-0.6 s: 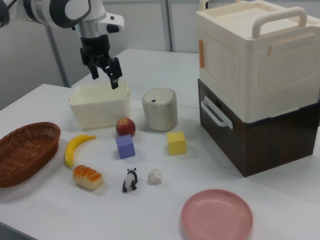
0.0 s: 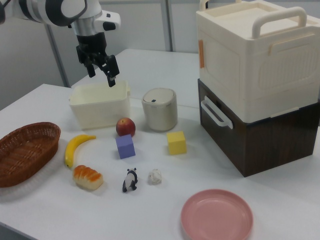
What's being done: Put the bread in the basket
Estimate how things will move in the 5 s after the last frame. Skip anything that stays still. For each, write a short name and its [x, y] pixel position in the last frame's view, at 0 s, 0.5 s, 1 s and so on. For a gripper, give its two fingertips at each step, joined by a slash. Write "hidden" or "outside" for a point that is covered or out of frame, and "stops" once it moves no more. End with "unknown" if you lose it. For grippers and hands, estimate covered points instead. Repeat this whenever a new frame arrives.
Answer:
bread roll: [88, 178] [88, 178] [88, 178] [88, 178] [88, 178] [88, 178] [88, 178] [88, 178] [88, 178] [88, 177] [88, 167]
gripper: [112, 85]/[94, 77] [110, 88]/[92, 80] [110, 96]/[84, 96] [117, 120]/[93, 129] [100, 122]/[80, 133] [90, 131]/[70, 144] [88, 146]/[68, 160] [92, 157]/[73, 171] [94, 163]/[75, 178] [97, 168]/[79, 182] [96, 175]/[83, 185]

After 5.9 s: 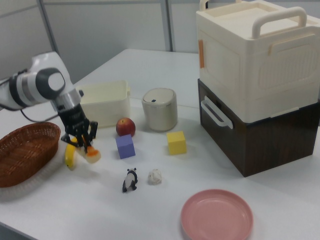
bread roll: [88, 149] [67, 135] [39, 134] [27, 146] [22, 157] [24, 157] stops
gripper: [91, 153]/[89, 154] [71, 136]/[68, 137] [41, 137]/[39, 137] [16, 141]/[10, 141] [22, 139]/[3, 139] [51, 123]/[35, 121] [82, 103]/[67, 99] [94, 92]/[78, 88] [96, 94]/[79, 87] [96, 97]/[79, 90] [97, 100]/[79, 93]

